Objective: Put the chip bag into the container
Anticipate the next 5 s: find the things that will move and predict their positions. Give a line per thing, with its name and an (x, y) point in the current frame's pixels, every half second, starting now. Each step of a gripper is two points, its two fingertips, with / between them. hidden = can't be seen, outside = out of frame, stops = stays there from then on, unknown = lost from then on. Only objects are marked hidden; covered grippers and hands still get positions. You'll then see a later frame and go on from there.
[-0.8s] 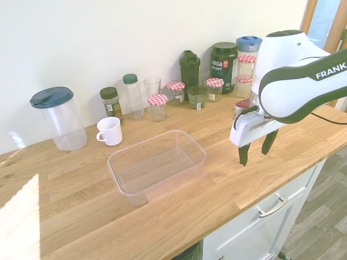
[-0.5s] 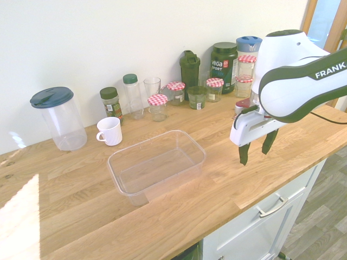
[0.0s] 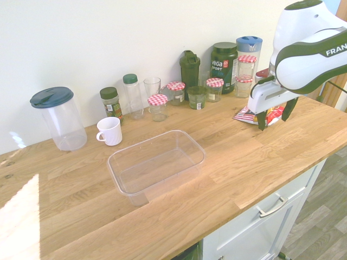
red and white chip bag: (260, 115) (260, 115) (260, 114) (261, 114) (259, 114) (243, 113) (227, 112) (205, 113) (166, 125) hidden hidden
robot gripper: (262, 130)/(284, 121) (259, 125)/(281, 115) (261, 124)/(277, 117) (263, 124)/(274, 119) (264, 123)/(270, 120) (250, 116)/(255, 113) (236, 109)/(241, 107) (216, 106)/(220, 104) (170, 125)/(175, 123) (146, 157)/(152, 154) (147, 178)/(152, 176)

